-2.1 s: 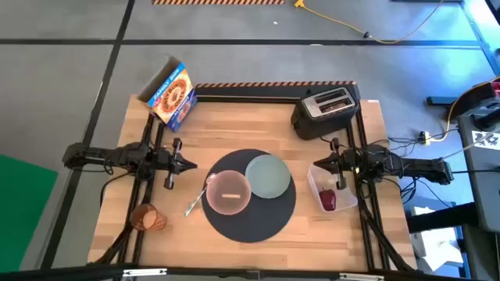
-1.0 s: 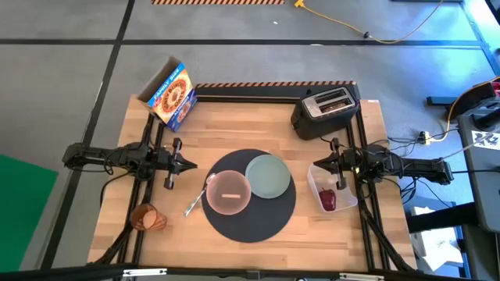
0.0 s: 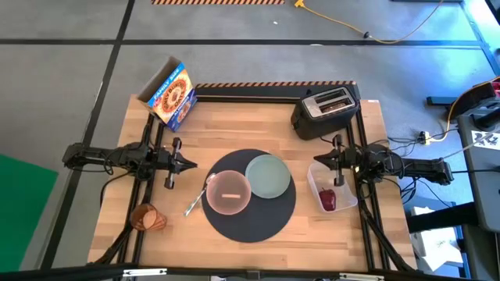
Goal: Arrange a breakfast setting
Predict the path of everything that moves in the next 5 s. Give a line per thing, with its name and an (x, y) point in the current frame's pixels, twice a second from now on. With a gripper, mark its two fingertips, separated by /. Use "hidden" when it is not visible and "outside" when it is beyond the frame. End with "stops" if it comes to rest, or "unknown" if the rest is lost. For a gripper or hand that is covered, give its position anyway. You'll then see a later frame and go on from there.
robot's left gripper: (198, 166)/(198, 166) (198, 161)/(198, 161) (191, 146)/(191, 148) (183, 137)/(186, 144) (166, 142)/(172, 145) (163, 138)/(171, 141) (157, 134)/(168, 137) (150, 124)/(163, 128) (146, 117)/(165, 121) (149, 111)/(168, 115) (145, 110)/(165, 113)
robot's right gripper: (314, 160)/(314, 160) (314, 159)/(314, 159) (317, 144)/(319, 138) (319, 131)/(328, 122) stops

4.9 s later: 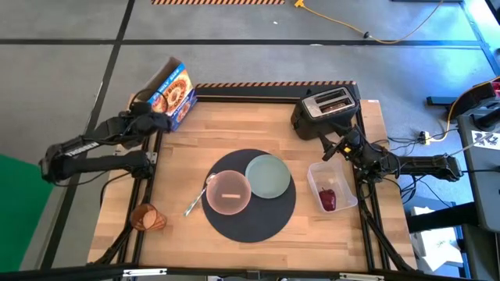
blue and orange cereal box: (170, 94) (173, 90) (179, 91) (184, 92) (187, 92) (186, 91) (186, 91) (187, 91) (187, 91) (189, 92) (212, 114)
robot's left gripper: (144, 111)/(164, 113) (151, 105)/(170, 110) (160, 107)/(178, 112) (158, 118)/(175, 123) (153, 114)/(171, 118) (145, 124)/(161, 128) (169, 101)/(178, 109) (172, 88)/(181, 98) (174, 92)/(181, 101) (178, 98)/(178, 98) (191, 112)/(191, 112)

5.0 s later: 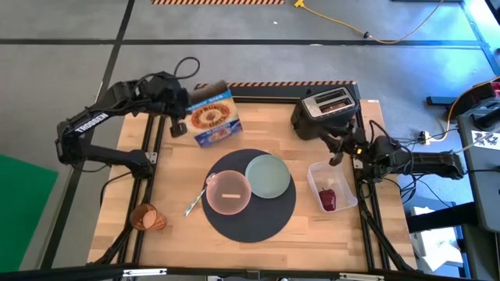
blue and orange cereal box: (212, 114) (224, 121) (233, 128) (240, 129) (242, 126) (251, 124) (273, 120) (274, 118) (276, 119) (276, 124) (276, 124)
robot's left gripper: (191, 112)/(191, 112) (203, 119)/(203, 119) (210, 127)/(210, 127) (215, 126)/(215, 126) (218, 122)/(218, 123) (199, 104)/(200, 115) (218, 127)/(219, 144) (238, 122)/(240, 144) (237, 115)/(241, 137) (247, 125)/(247, 146) (247, 127)/(247, 140)
robot's right gripper: (318, 133)/(320, 127) (285, 137)/(293, 122) (261, 143)/(267, 123) (261, 146)/(265, 126) (262, 143)/(263, 134) (266, 140)/(266, 132) (274, 141)/(273, 133) (273, 139)/(273, 130) (272, 140)/(272, 131) stops

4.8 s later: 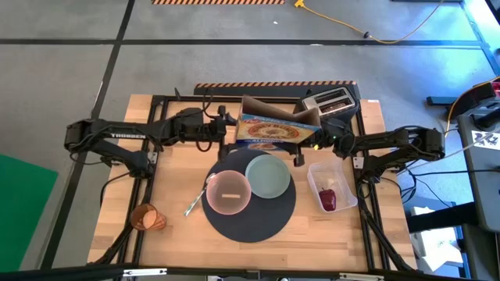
blue and orange cereal box: (277, 125) (275, 123) (242, 119) (227, 133) (212, 147) (203, 153) (196, 156) (197, 158) (201, 160) (203, 161) (204, 163)
robot's left gripper: (247, 125)/(248, 142) (246, 128)/(246, 139) (211, 123)/(212, 134) (190, 134)/(190, 145) (180, 131)/(178, 140) (168, 130)/(164, 139) (173, 134)/(167, 141) (179, 132)/(172, 137) (186, 137)/(179, 140) (192, 141)/(184, 144) (193, 141)/(185, 143)
robot's right gripper: (272, 143)/(272, 134) (273, 143)/(272, 130) (283, 137)/(285, 120) (293, 131)/(297, 115) stops

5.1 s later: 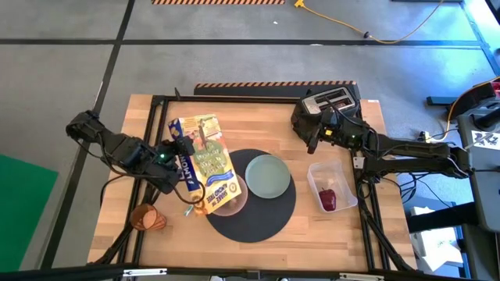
blue and orange cereal box: (205, 163) (202, 160) (203, 158) (203, 161) (202, 163) (198, 158) (197, 154) (197, 155) (198, 157) stops
robot's left gripper: (193, 141)/(185, 143) (193, 138)/(185, 139) (192, 137)/(184, 139) (189, 140)/(182, 143) (184, 138)/(178, 143) (183, 134)/(176, 138) (184, 132)/(177, 135) (187, 136)/(179, 138) (184, 135)/(177, 139) (181, 139)/(175, 144) (175, 136)/(170, 143)

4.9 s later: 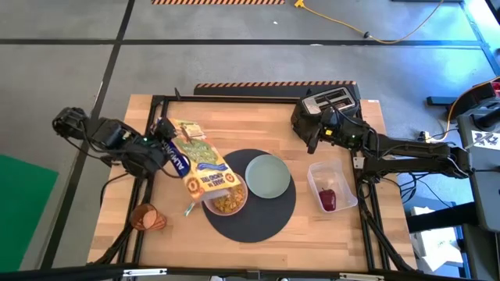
blue and orange cereal box: (198, 160) (195, 162) (193, 155) (187, 116) (182, 85) (180, 91) (178, 96) (180, 96) stops
robot's left gripper: (176, 136)/(171, 143) (172, 137)/(167, 145) (165, 133)/(161, 142) (160, 113)/(162, 124) (174, 108)/(180, 116) (182, 116)/(190, 120) (174, 122)/(182, 124) (177, 123)/(185, 126) (177, 122)/(184, 125) (175, 120)/(188, 125) (174, 120)/(190, 126)
robot's right gripper: (293, 128)/(300, 116) (293, 127)/(300, 115) (293, 127)/(300, 115) (293, 128)/(299, 116) (292, 131)/(298, 119) (292, 138)/(297, 124) (292, 140)/(297, 126) stops

